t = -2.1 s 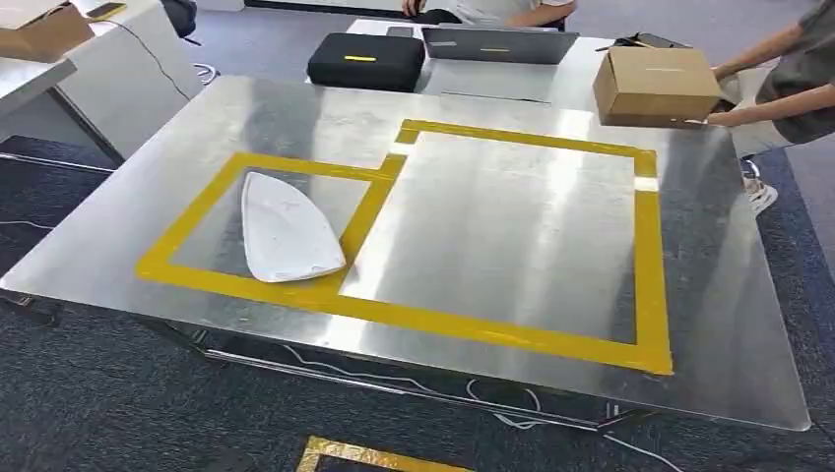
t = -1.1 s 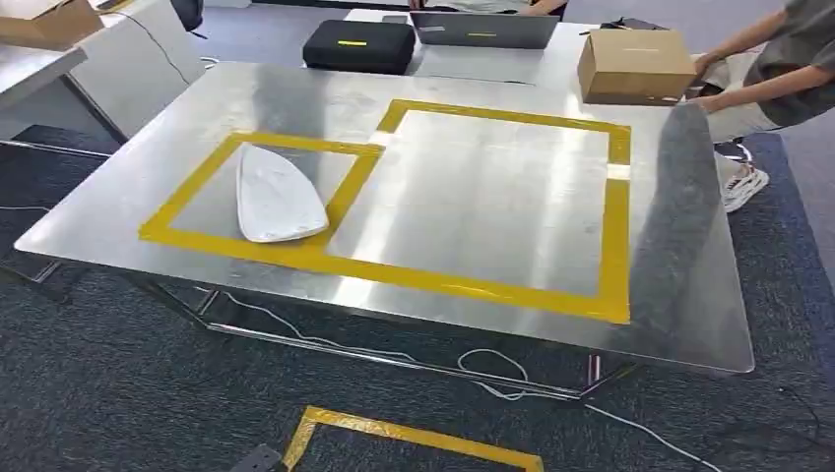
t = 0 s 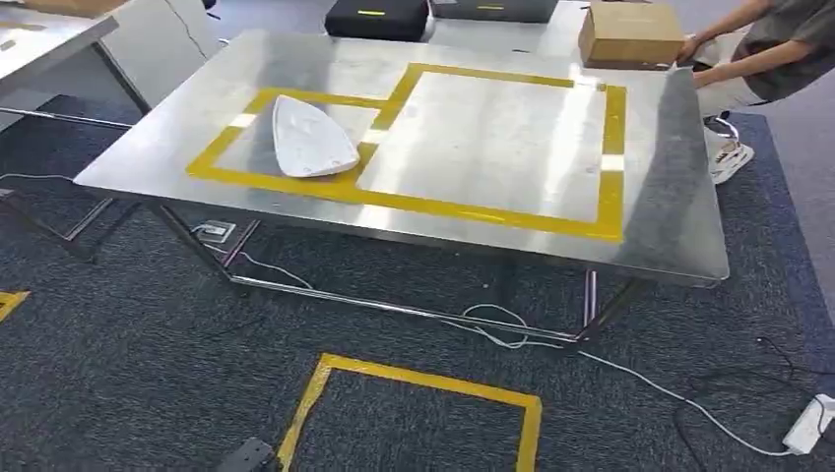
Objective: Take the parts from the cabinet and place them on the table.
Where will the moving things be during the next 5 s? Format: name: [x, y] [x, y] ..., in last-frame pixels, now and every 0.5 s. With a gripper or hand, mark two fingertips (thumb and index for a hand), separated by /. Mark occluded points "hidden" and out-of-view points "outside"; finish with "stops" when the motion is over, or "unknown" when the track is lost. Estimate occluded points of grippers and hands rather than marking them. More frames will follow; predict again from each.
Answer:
left hand: [684, 50]/[677, 60] [681, 44]/[675, 55] [669, 37]/[662, 46] [662, 26]/[654, 34] [663, 16]/[656, 24] [662, 14]/[655, 22] [659, 14]/[654, 22] [621, 10]/[616, 18] [533, 8]/[529, 15] [419, 8]/[414, 15] [305, 8]/[299, 14]
right hand: [693, 74]/[686, 82] [693, 69]/[686, 77] [681, 62]/[674, 69] [669, 51]/[663, 59] [664, 40]/[657, 48] [661, 36]/[654, 44] [659, 35]/[654, 43] [624, 30]/[619, 38] [540, 27]/[535, 35] [428, 27]/[423, 35] [316, 26]/[312, 35]

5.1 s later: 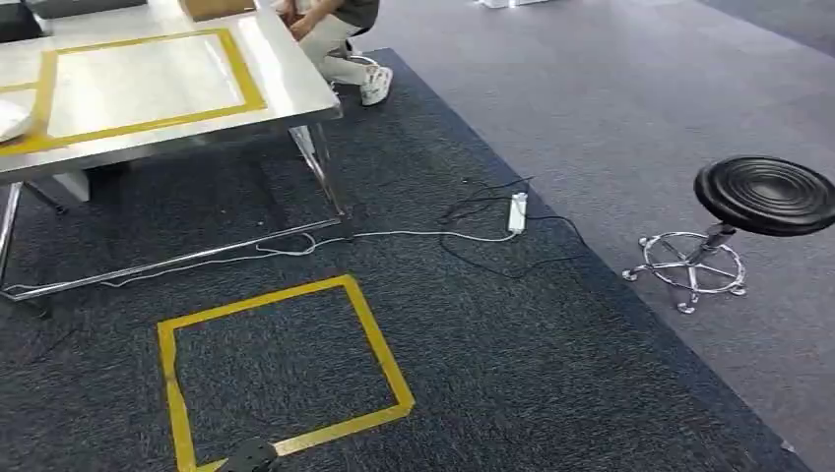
left gripper: [258, 439]/[274, 451] [257, 439]/[273, 451] [259, 440]/[275, 452] [261, 440]/[277, 451] [263, 439]/[279, 451] [264, 438]/[279, 450] [270, 440]/[285, 453] [268, 442]/[284, 454] [207, 441]/[226, 454] [142, 440]/[163, 453] [116, 442]/[134, 451]
left hand: [282, 8]/[277, 14] [175, 19]/[170, 26] outside outside outside outside outside outside outside outside outside
right hand: [294, 26]/[290, 35] [187, 36]/[183, 45] [56, 62]/[55, 72] outside outside outside outside outside outside outside outside

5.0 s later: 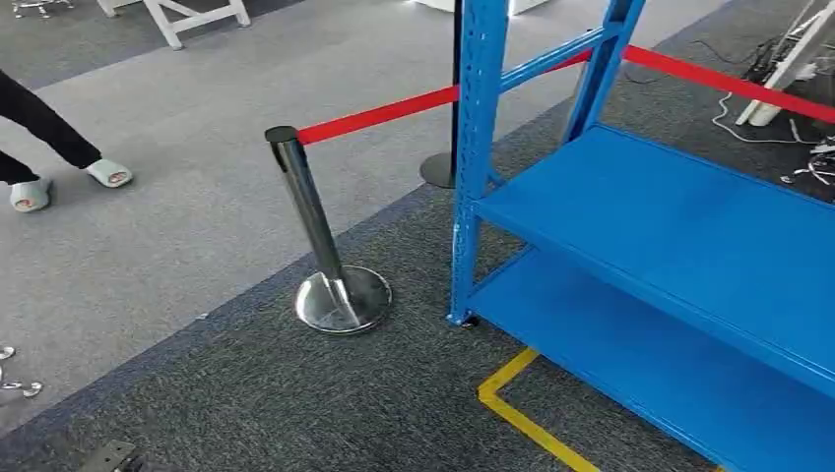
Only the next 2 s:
left gripper: [116, 442]/[134, 451] [163, 445]/[179, 454] [206, 447]/[222, 456] [238, 445]/[253, 454] [270, 442]/[285, 452]

